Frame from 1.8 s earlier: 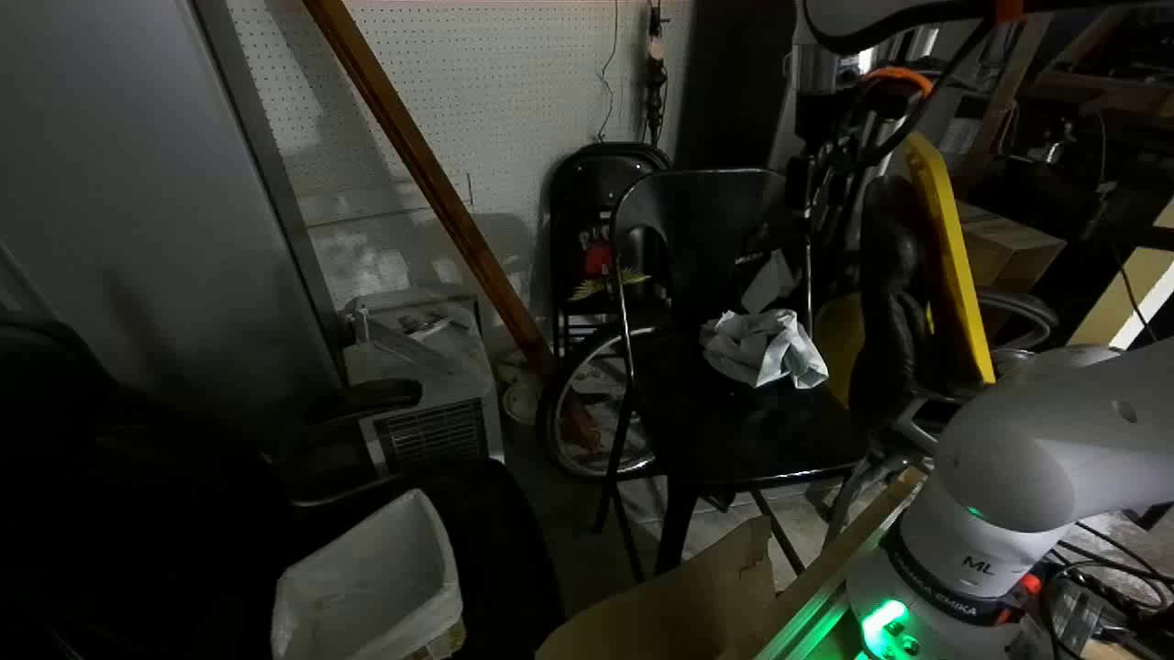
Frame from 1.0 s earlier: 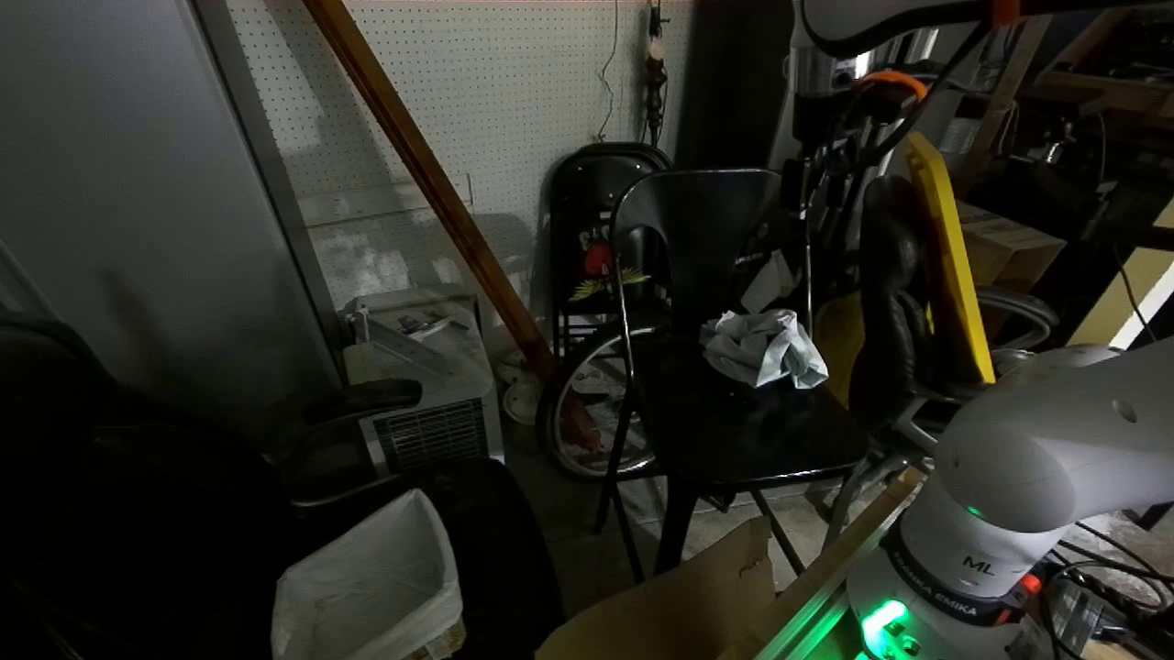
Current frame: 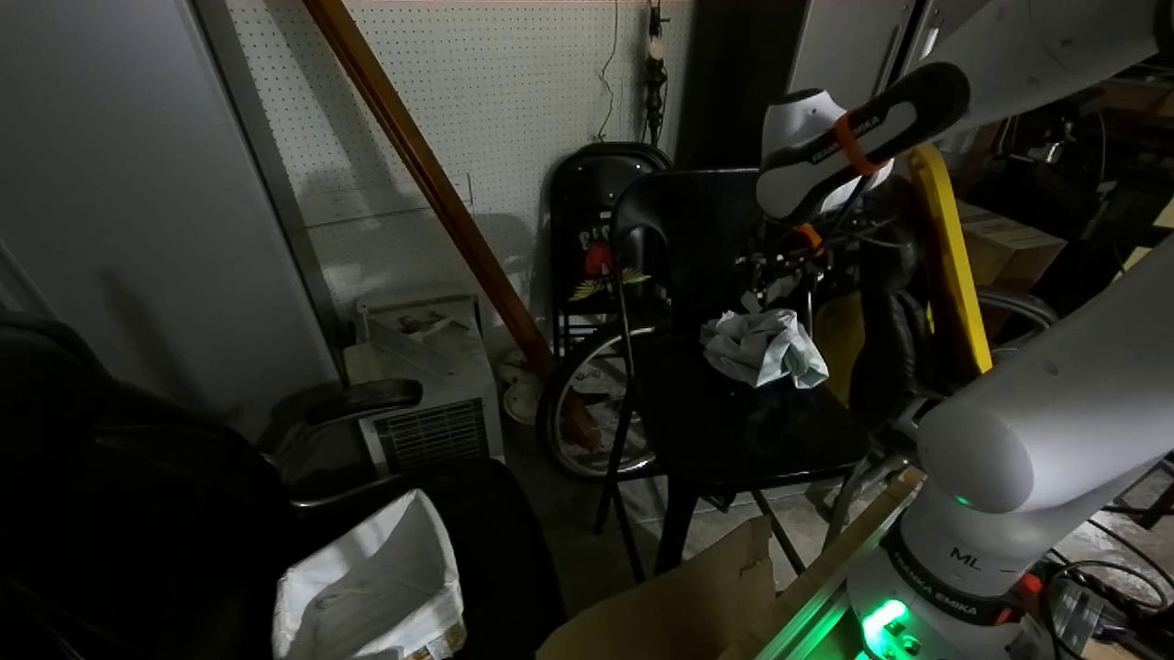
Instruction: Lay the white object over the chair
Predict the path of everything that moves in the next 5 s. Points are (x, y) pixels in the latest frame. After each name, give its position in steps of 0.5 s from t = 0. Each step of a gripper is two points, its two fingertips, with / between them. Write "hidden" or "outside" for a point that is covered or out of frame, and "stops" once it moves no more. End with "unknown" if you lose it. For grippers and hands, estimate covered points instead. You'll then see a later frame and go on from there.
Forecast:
white cloth: (765, 348) (765, 348) (765, 348) (765, 348) (765, 351) (763, 353) (763, 354) (763, 354) (764, 351) (765, 347) (764, 317)
gripper: (810, 291)/(765, 305) (820, 322)/(776, 335) (805, 332)/(765, 341) (799, 335)/(762, 345) (797, 339)/(765, 349) (786, 347)/(773, 351) (785, 348)/(774, 351) (780, 349)/(779, 349) (792, 316)/(791, 316) (790, 237)/(789, 237) (799, 166)/(797, 166)

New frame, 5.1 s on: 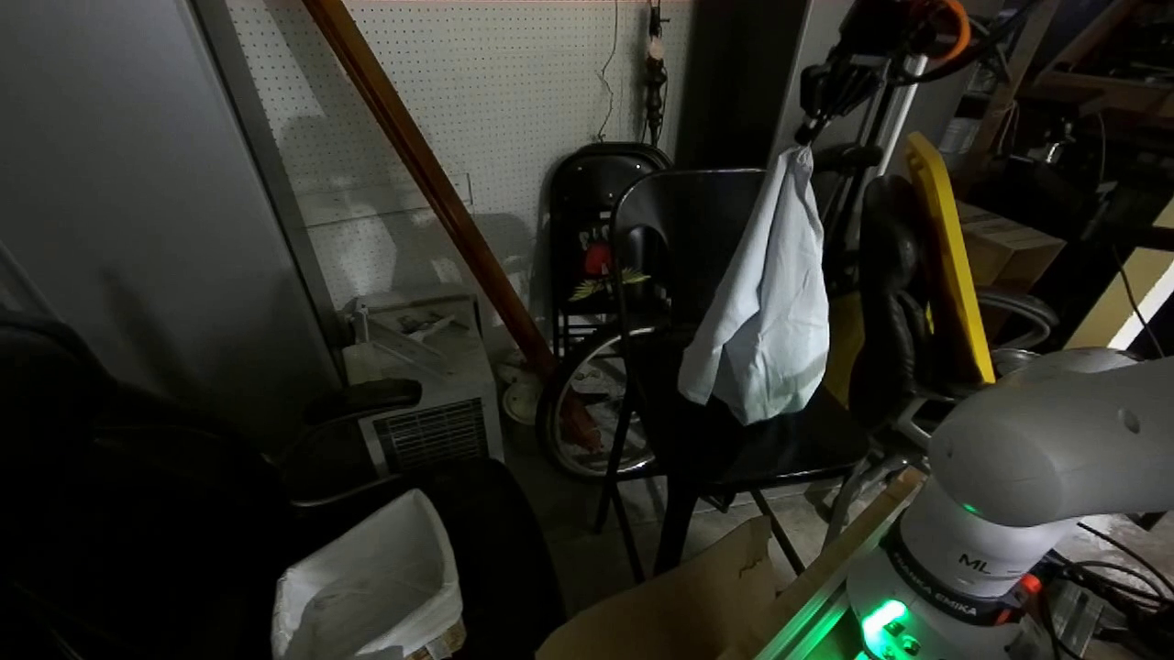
white cloth: (765, 306) (758, 246) (759, 238) (756, 233) (737, 213) (724, 189) (728, 167) (719, 156) (712, 160) (710, 177) (708, 191)
gripper: (806, 139)/(804, 139) (834, 34)/(832, 33) (839, 19)/(837, 19) (833, 17)/(831, 16) outside outside outside outside outside outside (688, 1)/(687, 0)

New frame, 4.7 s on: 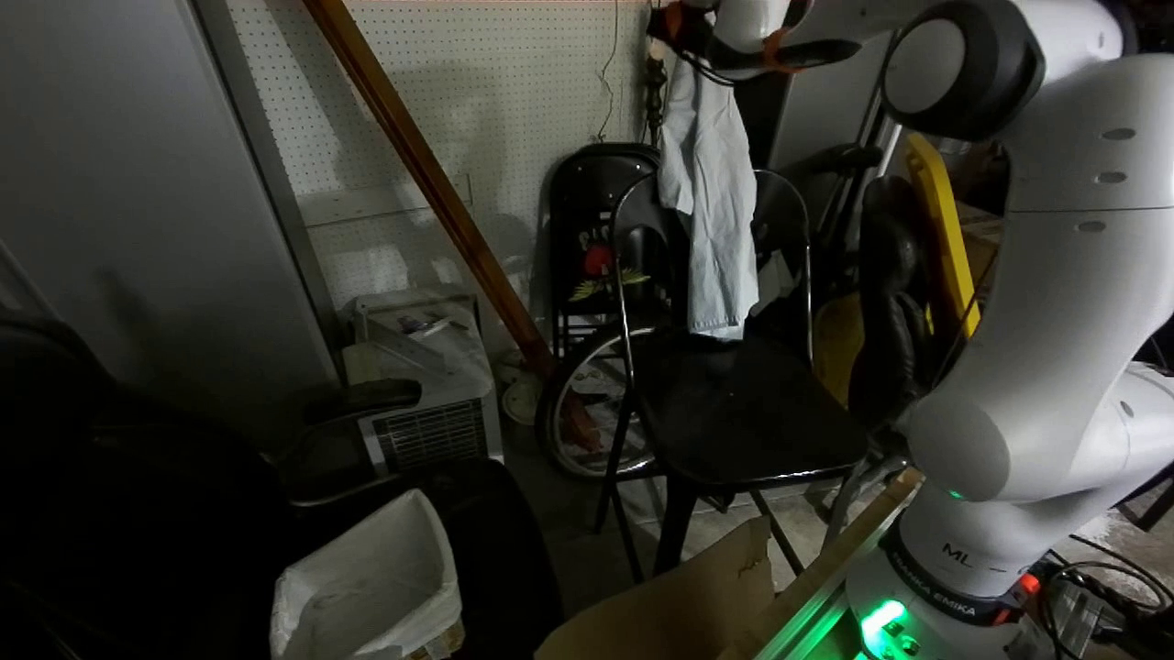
white cloth: (710, 183) (708, 195) (706, 210) (706, 229) (706, 249) stops
gripper: outside outside outside outside (728, 13)/outside (727, 18)/outside outside outside outside outside outside

